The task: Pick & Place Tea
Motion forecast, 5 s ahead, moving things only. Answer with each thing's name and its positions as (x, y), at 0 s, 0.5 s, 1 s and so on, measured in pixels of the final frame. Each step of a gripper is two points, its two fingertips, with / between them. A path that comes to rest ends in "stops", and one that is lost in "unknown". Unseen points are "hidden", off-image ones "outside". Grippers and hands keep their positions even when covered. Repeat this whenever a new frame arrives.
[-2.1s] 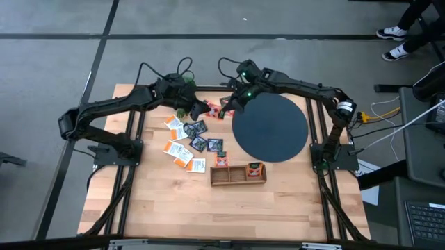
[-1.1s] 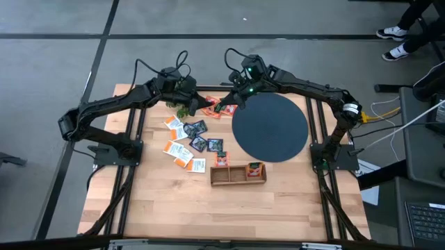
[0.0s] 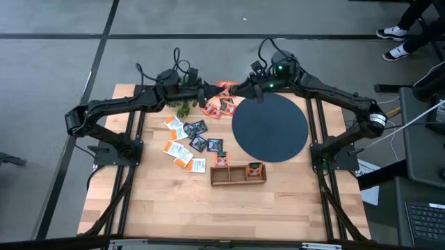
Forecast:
red tea bag: (226, 89) (229, 97) (232, 104) (234, 112) (253, 139) (256, 164) (254, 170) stops
robot's left gripper: (224, 88)/(224, 88) (223, 83)/(223, 83) (223, 84)/(223, 85) (220, 101)/(220, 102) (218, 109)/(218, 109) (216, 134)/(216, 135) (215, 152)/(215, 153) (213, 159)/(213, 160) (213, 159)/(213, 160) (211, 160)/(212, 161) (219, 145)/(219, 146)
robot's right gripper: (233, 93)/(232, 90) (233, 91)/(233, 89) (233, 89)/(233, 89) (242, 114)/(242, 113) (261, 138)/(261, 138) (267, 165)/(267, 164) (262, 169)/(262, 169) (260, 168)/(260, 168) (260, 169)/(259, 167) (254, 158)/(253, 154) (244, 125)/(245, 122)

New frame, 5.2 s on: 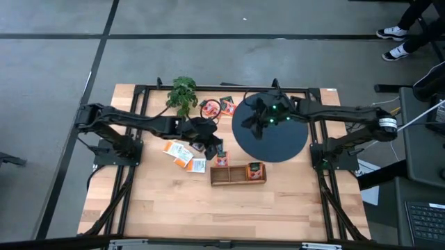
dark blue tea bag: (216, 145) (216, 145) (216, 145) (216, 145) (216, 145) (216, 145) (216, 145) (217, 145) (219, 146) (220, 142) (219, 132)
robot's left gripper: (221, 141)/(222, 142) (213, 135)/(213, 136) (210, 141)/(210, 141) (210, 151)/(210, 151) (209, 150)/(209, 150) (209, 149)/(209, 149) (211, 149)/(211, 149) (212, 148)/(212, 148) (210, 148)/(210, 149) (206, 140)/(207, 140) (202, 136)/(202, 136)
robot's right gripper: (241, 125)/(242, 123) (237, 124)/(238, 122) (226, 138)/(227, 136) (228, 139)/(229, 137) (228, 137)/(230, 136) (225, 138)/(227, 136) (223, 140)/(227, 137) (220, 143)/(223, 141) (223, 144)/(223, 144) (222, 139)/(222, 139) (221, 131)/(221, 131)

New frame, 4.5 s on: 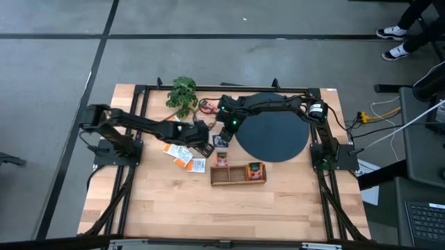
dark blue tea bag: (220, 142) (219, 132) (212, 130) (209, 131) (208, 135) (204, 134) (200, 130) (201, 128) (200, 113) (200, 110) (206, 117)
robot's left gripper: (206, 140)/(207, 140) (202, 136)/(202, 136) (205, 129)/(207, 131) (201, 131)/(202, 135) (194, 129)/(194, 132) (195, 129)/(195, 132) (197, 132)/(197, 133) (197, 132)/(197, 132) (198, 117)/(198, 117) stops
robot's right gripper: (222, 139)/(222, 139) (221, 131)/(221, 131) (212, 128)/(212, 128) (215, 132)/(215, 132) (210, 132)/(210, 132) (206, 132)/(206, 132) (203, 130)/(203, 129) (213, 129)/(214, 127) (212, 116)/(214, 111) (209, 114)/(210, 109) (209, 111)/(209, 111)

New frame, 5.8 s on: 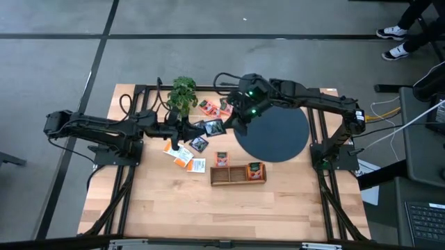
dark blue tea bag: (215, 128) (227, 147) (236, 166) (239, 165) (240, 168) (239, 170) (236, 170) (233, 170) stops
robot's left gripper: (205, 132)/(205, 133) (203, 143)/(203, 144) (201, 144)/(201, 146) (199, 146)/(199, 148) (198, 147)/(199, 149) (198, 146)/(199, 148) (198, 144)/(199, 146) (198, 144)/(199, 146) (198, 145)/(199, 146) (187, 157)/(188, 158) (177, 159)/(178, 161)
robot's right gripper: (222, 129)/(222, 129) (236, 146)/(236, 146) (243, 165)/(243, 165) (246, 165)/(246, 165) (244, 168)/(244, 168) (244, 169)/(244, 169) (240, 167)/(240, 167) (234, 168)/(234, 166) (233, 166)/(233, 163) (226, 159)/(225, 155) (210, 153)/(211, 150)

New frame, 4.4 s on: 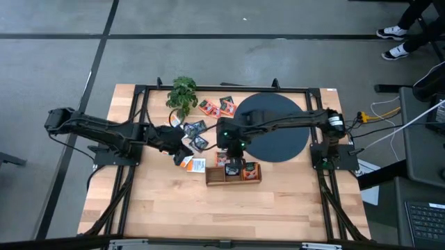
white and orange tea bag: (184, 158) (184, 158) (184, 158) (188, 159) (191, 153) (196, 149) (198, 148) (200, 146) (201, 146) stops
robot's left gripper: (192, 153)/(193, 155) (177, 160)/(178, 162) (176, 158)/(178, 160) (180, 161)/(181, 163) (184, 155)/(185, 156) (189, 154)/(189, 154) (192, 153)/(193, 153) (195, 150)/(195, 150) (195, 149)/(195, 149) (196, 150)/(196, 150) (199, 152)/(199, 152)
robot's right gripper: (227, 159)/(227, 156) (215, 157)/(215, 154) (208, 141)/(209, 140) (206, 146)/(208, 145) (211, 145)/(213, 145) (212, 143)/(214, 142) (216, 144)/(218, 143) (209, 145)/(214, 143) (205, 148)/(211, 148) stops

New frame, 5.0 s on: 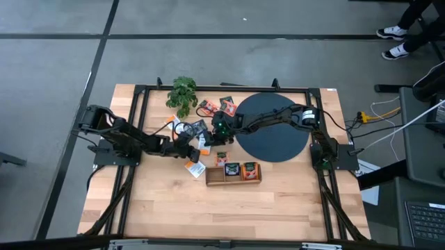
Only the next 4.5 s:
robot's left gripper: (199, 152)/(199, 152) (198, 152)/(198, 152) (197, 151)/(197, 151) (197, 142)/(198, 144) (195, 133)/(197, 137) (197, 138)/(197, 142) (197, 139)/(197, 142) (198, 139)/(198, 139) (197, 139)/(197, 139) (201, 148)/(201, 148)
robot's right gripper: (204, 146)/(209, 146) (207, 147)/(207, 147) (207, 149)/(207, 149) (210, 144)/(210, 144) (210, 144)/(210, 144) (206, 145)/(206, 144) (204, 144)/(204, 144) (204, 145)/(204, 144) (206, 145)/(207, 145) (232, 148)/(232, 147)

